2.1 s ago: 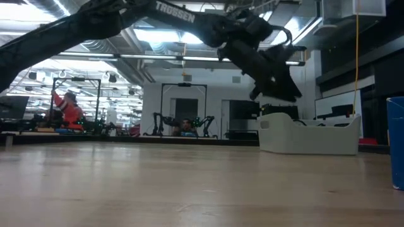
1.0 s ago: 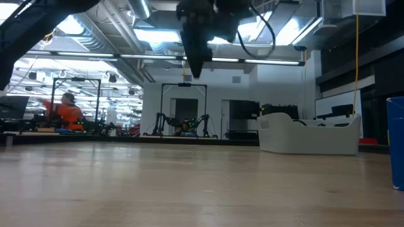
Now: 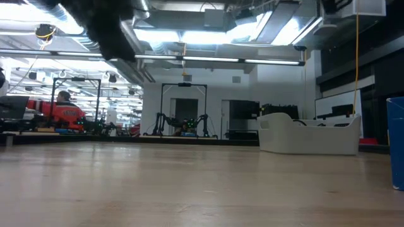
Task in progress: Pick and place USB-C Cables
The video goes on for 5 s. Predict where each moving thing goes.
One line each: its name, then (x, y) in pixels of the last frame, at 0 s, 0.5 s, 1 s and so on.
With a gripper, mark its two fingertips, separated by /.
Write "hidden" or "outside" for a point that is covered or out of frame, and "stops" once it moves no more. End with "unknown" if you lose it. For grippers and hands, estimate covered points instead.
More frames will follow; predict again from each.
robot's left gripper: (136, 62)/(136, 57) (129, 57)/(128, 52) (115, 56)/(112, 51) (107, 64)/(104, 59) stops
robot's right gripper: outside outside outside outside outside/(396, 31) outside outside (385, 35)/(364, 43) outside/(382, 36) outside/(382, 12) (382, 23)/(362, 33)

